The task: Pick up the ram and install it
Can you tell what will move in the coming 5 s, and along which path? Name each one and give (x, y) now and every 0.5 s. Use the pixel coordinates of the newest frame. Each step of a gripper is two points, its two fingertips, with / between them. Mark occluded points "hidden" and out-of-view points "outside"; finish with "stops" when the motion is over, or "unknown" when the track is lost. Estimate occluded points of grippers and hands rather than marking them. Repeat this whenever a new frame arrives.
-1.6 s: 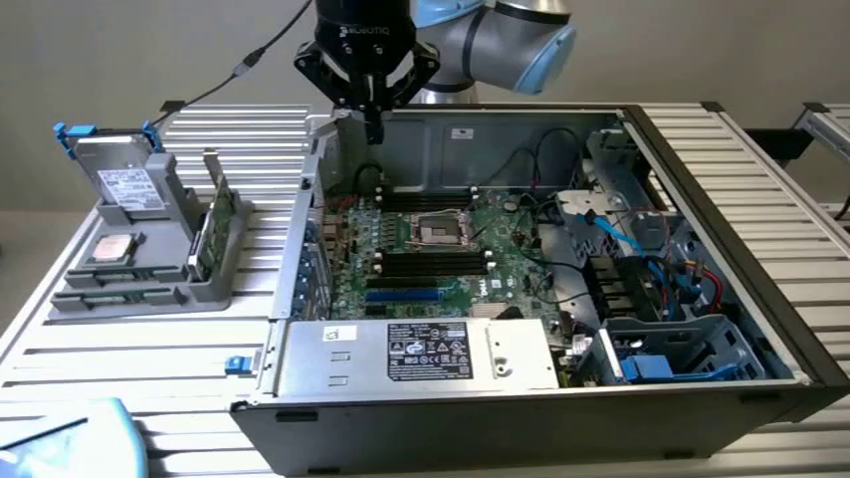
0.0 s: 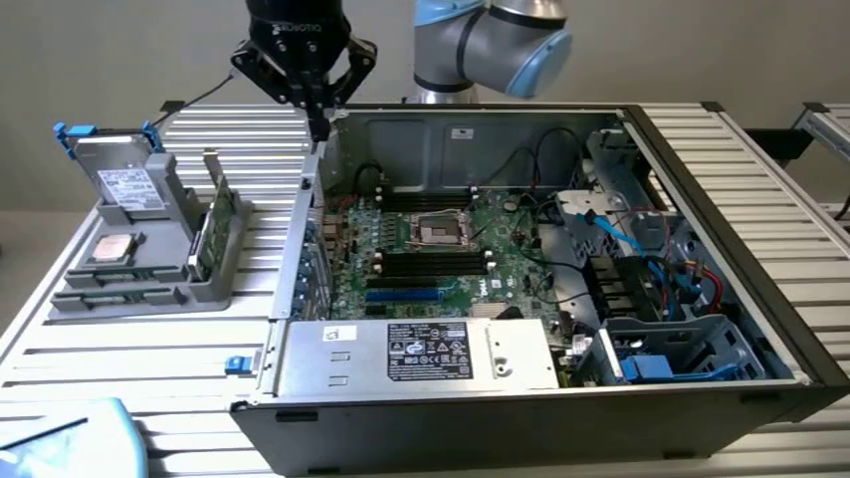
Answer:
gripper: (321, 134)/(321, 134) (299, 134)/(299, 134) (278, 134)/(277, 134) (255, 134)/(255, 134) (234, 136)/(234, 136) (213, 138)/(212, 138) (191, 140)/(191, 140) (170, 142)/(170, 142) (149, 145)/(149, 145) (127, 147)/(126, 147) (103, 149)/(103, 149)

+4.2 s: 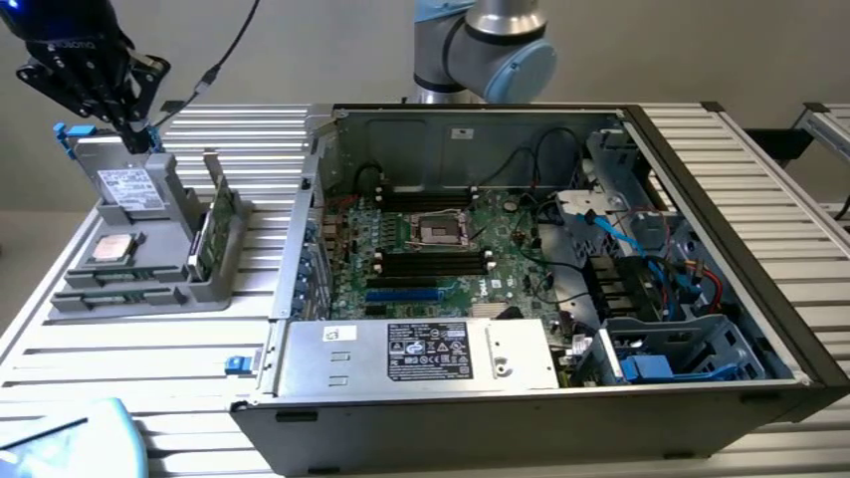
gripper: (140, 146)/(140, 146) (117, 148)/(117, 148) (93, 150)/(93, 150) (84, 154)/(84, 154) stops

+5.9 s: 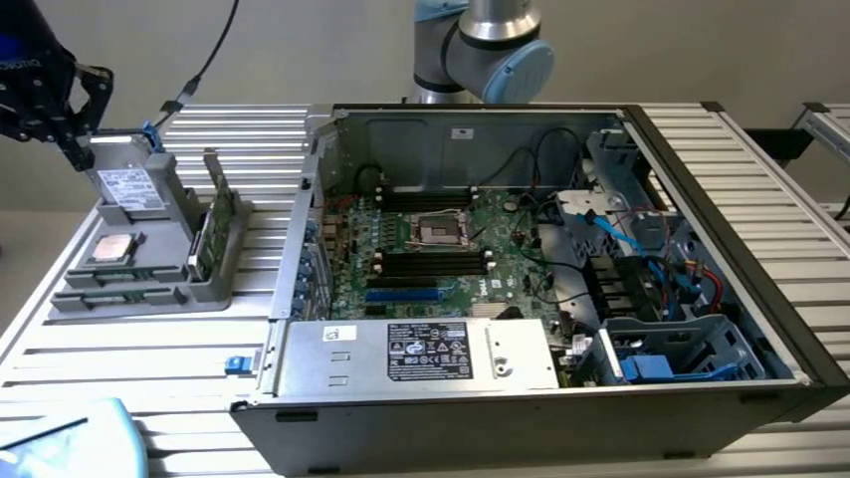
gripper: (84, 162)/(84, 162) (84, 164)/(84, 164) (84, 165)/(84, 165) (84, 167)/(83, 167) (84, 169)/(83, 169) (84, 171)/(83, 171) (84, 173)/(83, 173) (84, 175)/(83, 175) stops

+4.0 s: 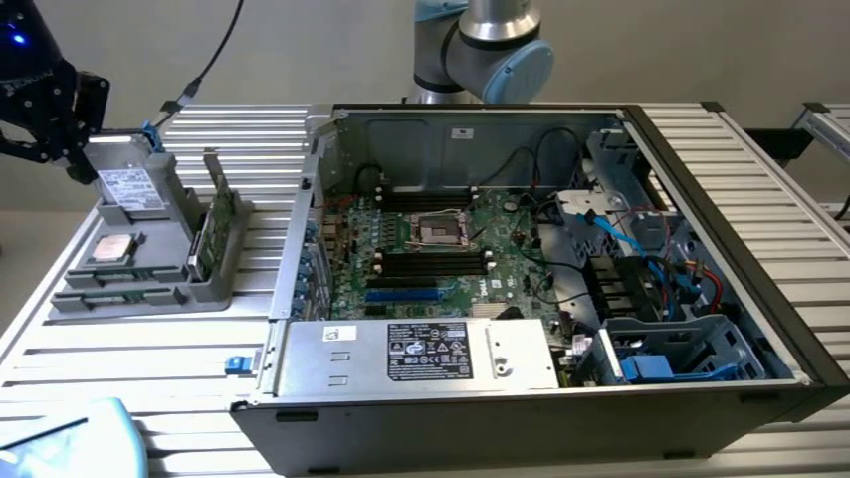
gripper: (84, 176)/(84, 177) (84, 178)/(84, 179) (84, 180)/(84, 180) (84, 182)/(84, 182) (84, 183)/(84, 183) (84, 184)/(84, 184) (85, 184)/(83, 187) (87, 179)/(78, 193) (87, 178)/(77, 195) (87, 178)/(76, 196) (85, 180)/(72, 201)

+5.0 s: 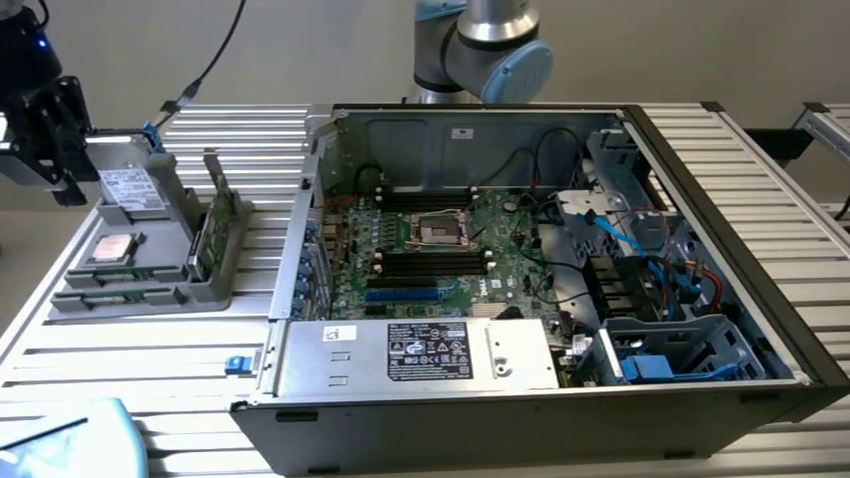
gripper: (85, 180)/(72, 201) (83, 190)/(70, 211) (80, 204)/(68, 226) (80, 214)/(69, 237) (83, 223)/(72, 246) (86, 230)/(76, 253) (89, 237)/(80, 260) (94, 242)/(85, 265) (100, 247)/(92, 270) (105, 253)/(97, 275) (109, 258)/(102, 280)

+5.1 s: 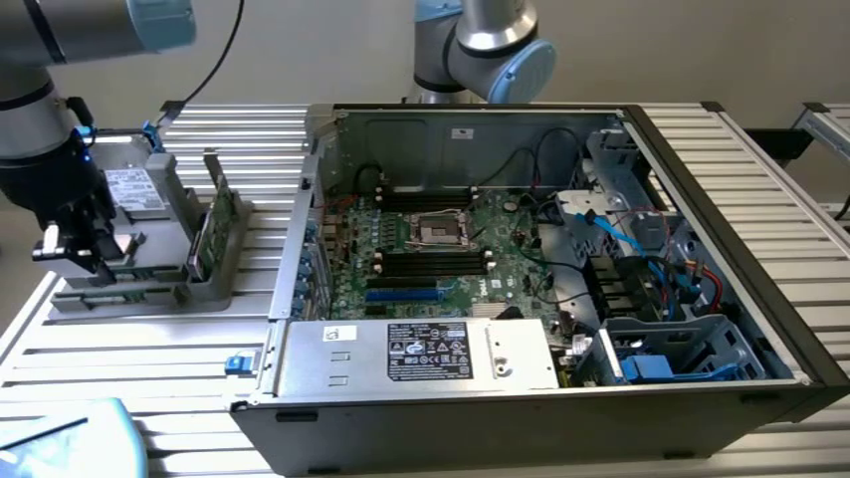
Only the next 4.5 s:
gripper: (110, 259)/(102, 281) (114, 263)/(106, 286) (117, 268)/(110, 291) (120, 273)/(114, 296) (124, 278)/(117, 300) (127, 282)/(121, 304) stops

